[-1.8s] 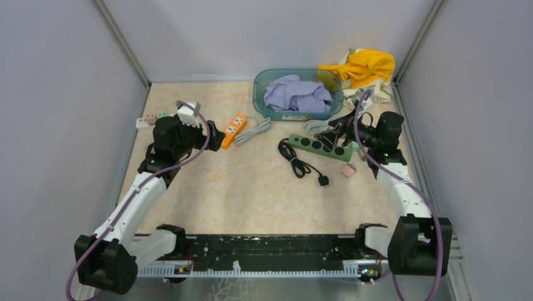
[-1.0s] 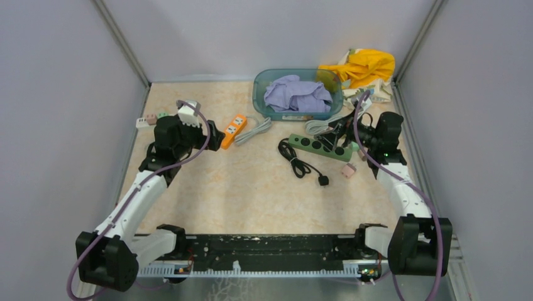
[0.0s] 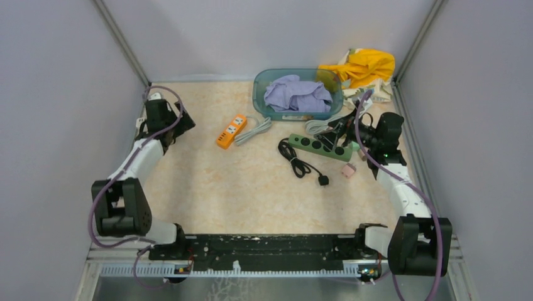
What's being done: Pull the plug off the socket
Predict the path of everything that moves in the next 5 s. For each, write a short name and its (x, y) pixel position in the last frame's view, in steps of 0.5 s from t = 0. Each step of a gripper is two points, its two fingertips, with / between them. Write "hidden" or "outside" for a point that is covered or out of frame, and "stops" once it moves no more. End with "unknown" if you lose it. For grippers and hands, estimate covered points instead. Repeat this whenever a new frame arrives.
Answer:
white power strip with grey cord: (157, 121) (157, 121) (160, 126) (164, 130) (168, 135) (184, 149) (200, 162) (218, 169) (228, 170) (236, 170) (236, 170)
pink plug: hidden hidden hidden hidden hidden hidden (202, 162) (216, 167) (227, 169) (235, 170) hidden
robot's left gripper: (171, 132)/(190, 121) (164, 127)/(186, 124) (165, 131)/(183, 131) (175, 132)/(177, 131) (195, 150)/(198, 148) (216, 174)/(218, 172) (238, 185)/(240, 182) (262, 185)/(264, 183) (282, 185)/(284, 183) (294, 183)/(305, 175) (289, 173)/(307, 182)

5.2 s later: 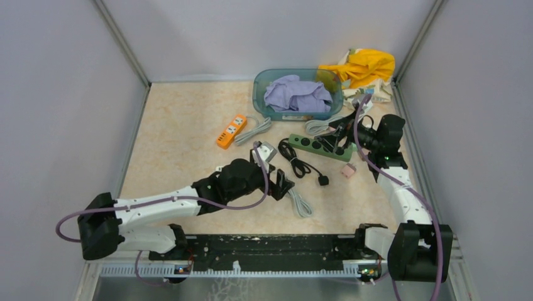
white power strip with grey cord: (236, 170) (236, 170) (236, 170) (236, 170) (236, 170) (236, 170) (236, 170) (239, 173) (242, 175) (246, 178) (257, 185)
green plug: hidden (249, 169) (249, 169) (249, 169) (249, 169) (249, 169) (249, 169) (251, 170) (254, 172) (257, 173) (269, 180)
pink plug: hidden (236, 170) (236, 170) (236, 170) (236, 170) (236, 170) (236, 170) (238, 171) (241, 174) (245, 176) (256, 183)
robot's left gripper: (276, 168)/(294, 183) (231, 141)/(251, 151) (215, 137)/(237, 148) (205, 140)/(227, 152) (202, 140)/(224, 151) (193, 139)/(217, 148) (178, 139)/(203, 141) (182, 140)/(206, 142) (182, 140)/(206, 142) (185, 140)/(209, 143) (219, 138)/(234, 149)
robot's right gripper: (315, 136)/(329, 123) (315, 137)/(328, 124) (314, 140)/(326, 126) (312, 146)/(322, 130) (292, 155)/(296, 132) (275, 174)/(272, 149) (265, 172)/(262, 147) (259, 171)/(257, 146) (249, 178)/(247, 160) (252, 174)/(251, 169) (280, 181)/(279, 175)

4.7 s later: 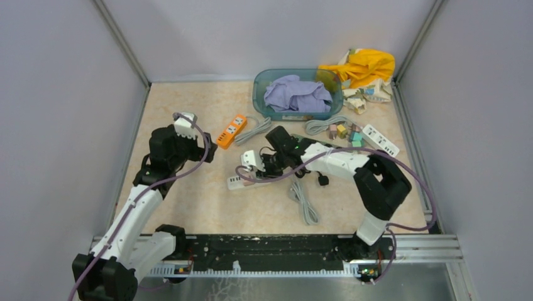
white power strip with grey cord: (248, 180) (261, 187) (275, 194) (275, 195) stops
green plug: (260, 175) (273, 182) (287, 189) stops
pink plug: (247, 179) (261, 186) (275, 193) (276, 194) stops
robot's left gripper: (194, 139)/(216, 145) (233, 148)/(245, 160) (250, 175)/(258, 193) (254, 189)/(261, 209) (260, 192)/(266, 215) (261, 196)/(267, 219) (260, 193)/(267, 212) (269, 194)/(273, 208) stops
robot's right gripper: (262, 179)/(261, 173) (283, 185)/(281, 179) (289, 191)/(287, 185) stops

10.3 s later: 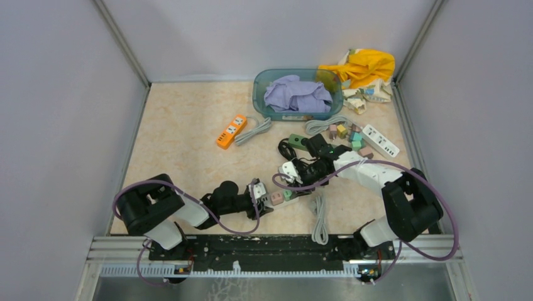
green plug: (288, 194) (288, 194) (289, 192) (288, 193) (289, 194) (289, 191) (292, 180) (298, 167) (303, 154) stops
robot's right gripper: (288, 197)/(286, 191) (289, 196)/(287, 191) (287, 195)/(286, 189) (289, 198)/(286, 192) (289, 196)/(287, 190) (287, 196)/(285, 191) (291, 192)/(288, 186) (297, 171)/(296, 165) (303, 157)/(304, 151) (307, 156)/(309, 151) (311, 158)/(314, 153)

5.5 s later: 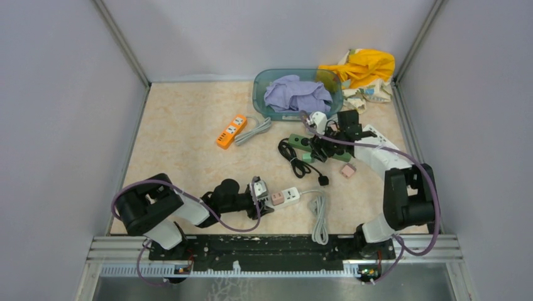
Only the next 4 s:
robot's right gripper: (312, 155)/(319, 145) (302, 165)/(304, 151) (293, 187)/(289, 172) (285, 198)/(279, 183) (280, 204)/(275, 193) stops

